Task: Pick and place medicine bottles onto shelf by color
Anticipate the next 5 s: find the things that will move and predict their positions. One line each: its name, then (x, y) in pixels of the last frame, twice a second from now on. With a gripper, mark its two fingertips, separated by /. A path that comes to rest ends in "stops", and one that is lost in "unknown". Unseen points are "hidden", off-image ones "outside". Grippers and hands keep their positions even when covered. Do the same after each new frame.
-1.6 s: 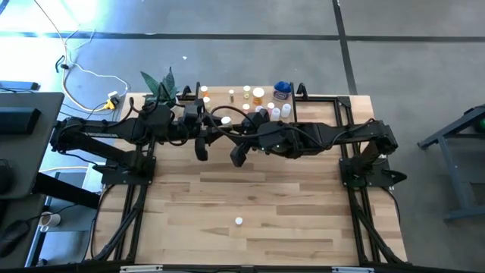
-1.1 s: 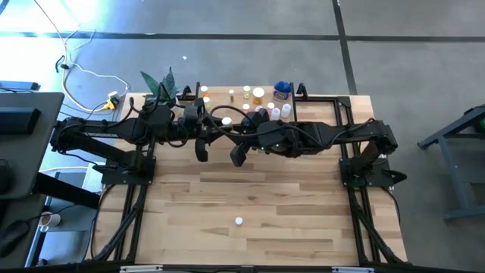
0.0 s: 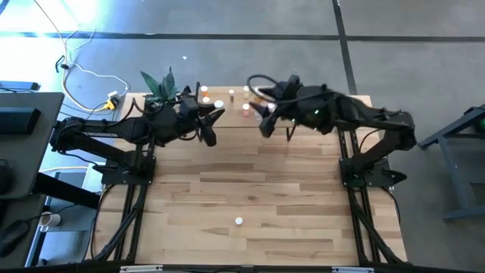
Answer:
yellow medicine bottle with white cap: (220, 108) (224, 114) (226, 118) (220, 115) stops
robot's left gripper: (222, 105)/(225, 109) (223, 107)/(227, 110) (227, 117)/(230, 119) (220, 112)/(224, 114) (219, 107)/(223, 109) (219, 108)/(223, 110) (220, 109)/(224, 111) (218, 107)/(226, 112) (219, 105)/(227, 109) (218, 100)/(226, 105) (214, 94)/(221, 99)
robot's right gripper: (249, 104)/(257, 92) (278, 70)/(288, 60) (289, 72)/(299, 62) stops

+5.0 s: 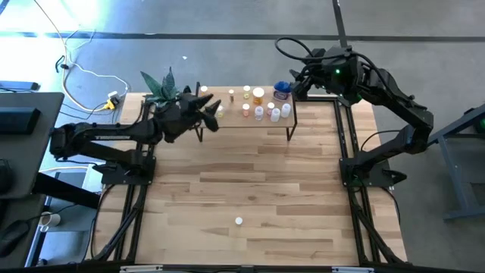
robot's left gripper: (214, 94)/(221, 99) (220, 124)/(220, 133) (223, 152)/(220, 161) (226, 178)/(222, 187) (228, 195)/(224, 205) (236, 207)/(232, 217) (241, 212)/(238, 222) (239, 217)/(236, 227) (240, 218)/(237, 227) stops
robot's right gripper: (290, 69)/(301, 60) (272, 94)/(279, 86) (258, 103)/(266, 96) (255, 95)/(263, 88) (259, 101)/(268, 93) (260, 101)/(268, 94) stops

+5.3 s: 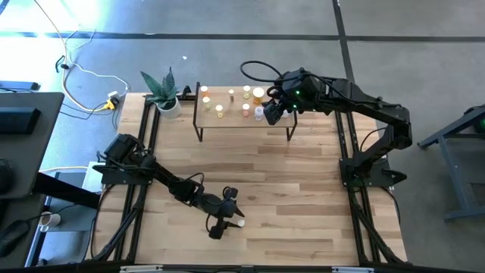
orange medicine bottle with white cap: (241, 223) (241, 223) (242, 224) (243, 223) (245, 207) (241, 184) (226, 162) (203, 151) (196, 144) (197, 134) (201, 125)
robot's left gripper: (244, 218)/(240, 228) (249, 223)/(245, 233) (246, 224)/(245, 230) (247, 226)/(246, 231) (253, 209)/(252, 215) (249, 185)/(249, 190) (235, 156)/(235, 162) (211, 148)/(211, 154) (203, 145)/(203, 150) (203, 129)/(205, 134) (206, 117)/(208, 121)
robot's right gripper: (262, 104)/(271, 96) (263, 102)/(271, 95) (263, 102)/(272, 95) (263, 103)/(272, 95) (265, 105)/(273, 97) (264, 102)/(273, 94) (261, 98)/(270, 92) (262, 95)/(272, 89) stops

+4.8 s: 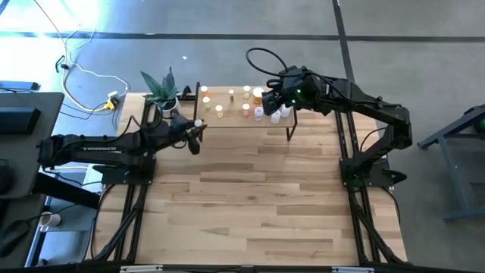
orange medicine bottle with white cap: (199, 127) (203, 122) (206, 118) stops
robot's left gripper: (205, 122)/(207, 126) (209, 117)/(211, 120) (209, 115)/(212, 119) (211, 114)/(214, 117) (211, 113)/(215, 118) (208, 109)/(214, 117) (201, 102)/(208, 109) (189, 101)/(193, 111) (197, 126)/(198, 137) (194, 137)/(193, 147) (194, 142)/(194, 151)

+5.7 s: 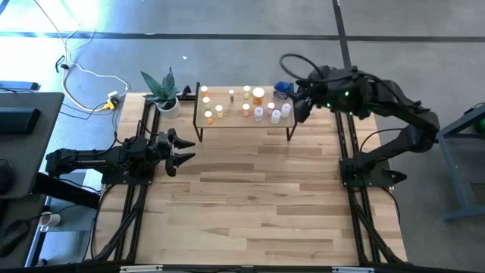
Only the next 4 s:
robot's right gripper: (285, 92)/(293, 82) (295, 110)/(304, 102) (312, 128)/(317, 120) (308, 150)/(308, 141) (304, 157)/(304, 148) stops

